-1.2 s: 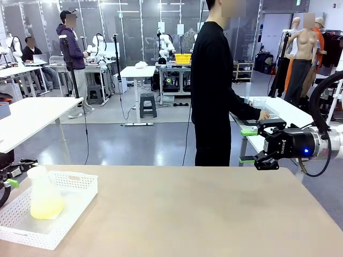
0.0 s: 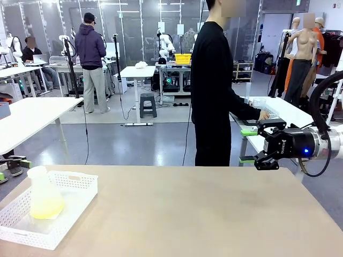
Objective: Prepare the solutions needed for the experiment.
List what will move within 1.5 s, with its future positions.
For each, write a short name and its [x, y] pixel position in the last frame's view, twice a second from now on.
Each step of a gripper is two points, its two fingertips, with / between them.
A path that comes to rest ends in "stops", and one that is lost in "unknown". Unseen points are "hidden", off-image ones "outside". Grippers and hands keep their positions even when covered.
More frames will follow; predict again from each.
robot's left gripper: [4, 179]/[29, 166] outside/[12, 169] outside/[9, 171] outside/[9, 171]

